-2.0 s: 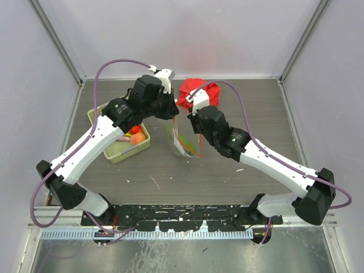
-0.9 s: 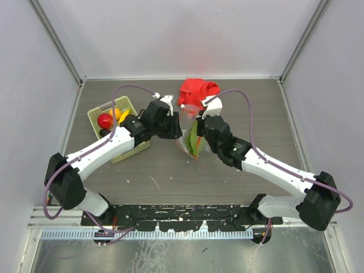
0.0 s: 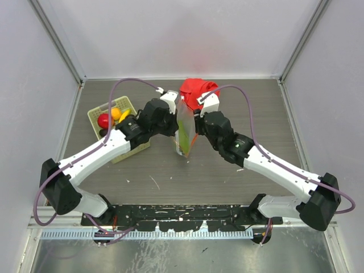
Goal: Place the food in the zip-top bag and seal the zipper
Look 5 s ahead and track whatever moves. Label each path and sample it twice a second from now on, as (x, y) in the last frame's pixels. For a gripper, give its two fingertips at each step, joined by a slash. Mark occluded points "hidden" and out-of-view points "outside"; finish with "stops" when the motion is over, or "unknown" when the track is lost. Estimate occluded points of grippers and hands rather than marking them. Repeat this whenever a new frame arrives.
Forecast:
clear zip-top bag with orange zipper: (185, 129) (192, 127) (201, 124) (204, 126) (205, 128) (207, 128) stops
green leafy vegetable: (184, 138) (192, 133) (202, 128) (206, 130) (208, 134) (210, 135) stops
robot's left gripper: (178, 127)/(178, 127) (179, 123)/(179, 123) (186, 112)/(187, 112) (188, 122)/(188, 122) (186, 123)/(187, 122) (176, 122)/(190, 121) (151, 121)/(169, 116) (118, 135)/(134, 124) (125, 146)/(141, 139) (129, 148)/(144, 141) (127, 144)/(140, 138)
robot's right gripper: (196, 117)/(202, 115) (202, 113)/(203, 113) (217, 104)/(217, 104) (218, 118)/(219, 118) (221, 117)/(221, 117) (218, 118)/(218, 118) (217, 118)/(217, 118) stops

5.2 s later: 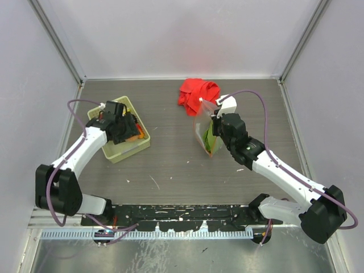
clear zip-top bag with orange zipper: (208, 128) (208, 128) (208, 128) (208, 129) (207, 130) (207, 130) (206, 130) (206, 130) (205, 130) (203, 130) (198, 133)
green leafy vegetable: (211, 136) (211, 136) (211, 138) (210, 139) (209, 140) (210, 142) (210, 142) (209, 143) (208, 143) (205, 143) (197, 146)
orange peach: (132, 135) (160, 126) (178, 125) (196, 125) (201, 126) (205, 132) (206, 131) (207, 128) (206, 127) (205, 127) (196, 130)
robot's left gripper: (126, 140)/(139, 134) (151, 133)/(164, 131) (183, 126)/(195, 129) (195, 124)/(206, 131) (195, 125)/(207, 131) (193, 124)/(208, 132) (190, 124)/(206, 131) (174, 125)/(192, 129) (178, 137)/(191, 136) (188, 134)/(189, 134) (185, 125)/(186, 125)

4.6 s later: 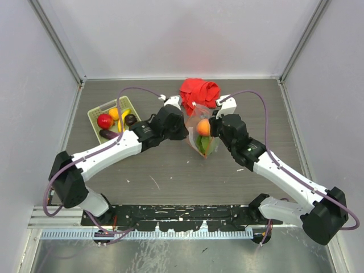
clear zip-top bag with orange zipper: (203, 130) (196, 134) (191, 136) (195, 135) (200, 133) (203, 132) (206, 131) (206, 130) stops
green leafy vegetable: (205, 143) (194, 147) (185, 151) (192, 148) (202, 145) (205, 142) (208, 139) stops
orange peach: (204, 127) (193, 131) (184, 133) (192, 131) (202, 129) (204, 126) (205, 122) (206, 120) (207, 117) (201, 120) (202, 120)
robot's left gripper: (187, 132)/(187, 132) (186, 123)/(186, 123) (183, 130)/(183, 130) (182, 129)/(182, 129) (185, 131)/(186, 131) (187, 135)/(188, 135) (190, 130)/(190, 130) (190, 122)/(191, 122) (174, 125)/(187, 123) (141, 123)/(158, 117) (116, 132)/(133, 122)
robot's right gripper: (210, 120)/(210, 120) (209, 117)/(209, 117) (208, 121)/(208, 121) (215, 120)/(215, 120) (216, 117)/(216, 117) (221, 117)/(221, 117) (224, 114)/(224, 114) (220, 109)/(220, 109) (216, 110)/(216, 110) (214, 111)/(214, 111) (213, 111)/(213, 111)

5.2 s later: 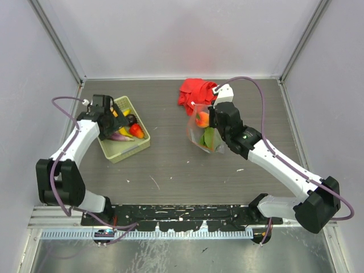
clear zip-top bag with orange zipper: (206, 129) (206, 129) (206, 129) (206, 129) (206, 129) (206, 129) (206, 129) (205, 131) (203, 134) (199, 137) (200, 137)
green leafy vegetable: (210, 138) (210, 138) (210, 138) (210, 138) (210, 138) (210, 138) (210, 139) (209, 141) (208, 143) (205, 146) (205, 147)
purple eggplant: (115, 136) (116, 137) (116, 138) (116, 134) (126, 128) (151, 127) (173, 134) (187, 138) (191, 134) (192, 134) (195, 139)
robot's left gripper: (110, 136)/(126, 125) (111, 141)/(121, 134) (113, 141)/(120, 137) (114, 138)/(119, 133) (123, 131)/(129, 126) (151, 132)/(157, 129) (172, 138)/(178, 137) (187, 143)/(194, 142) (189, 138)/(195, 137) (190, 139)/(197, 137) (191, 142)/(202, 139)
robot's right gripper: (212, 111)/(212, 111) (212, 112)/(212, 112) (211, 112)/(211, 112) (210, 112)/(210, 112) (210, 112)/(210, 112) (209, 113)/(209, 113) (208, 115)/(208, 115) (206, 116)/(206, 116) (201, 118)/(201, 118) (198, 119)/(198, 119) (198, 119)/(198, 119)

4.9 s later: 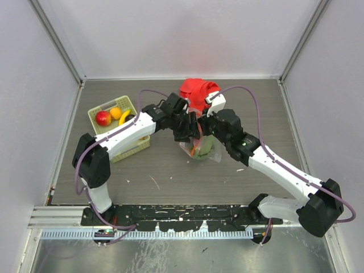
yellow banana: (123, 122) hidden (123, 122) (123, 122) (123, 123) (123, 123) (122, 124) (121, 125) (118, 123) (125, 120) (145, 125)
robot's left gripper: (191, 142)/(201, 139) (187, 139)/(199, 136) (166, 131)/(180, 128) (127, 133)/(142, 126) (109, 135)/(122, 127) (114, 136)/(123, 131) (117, 133)/(125, 129) (118, 136)/(123, 133) (113, 136)/(118, 133) (119, 135)/(124, 131) (140, 138)/(145, 136)

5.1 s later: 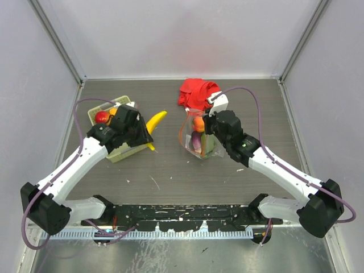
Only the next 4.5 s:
yellow banana: (152, 128) (172, 135) (178, 135) (183, 133) (188, 134) (192, 135) (193, 132) (192, 128) hidden hidden
robot's left gripper: (145, 142)/(151, 140) (160, 147)/(166, 146) (165, 145)/(172, 146) (169, 142)/(176, 143) (173, 142)/(180, 143) (177, 140)/(185, 141) (177, 140)/(184, 140) (172, 134)/(179, 135) (177, 133)/(186, 134) (179, 137)/(191, 139)
robot's right gripper: (204, 117)/(204, 117) (203, 118)/(203, 118) (203, 118)/(203, 118) (201, 119)/(201, 119) (201, 118)/(201, 118) (200, 119)/(200, 119) (199, 120)/(199, 120) (197, 119)/(197, 119) stops

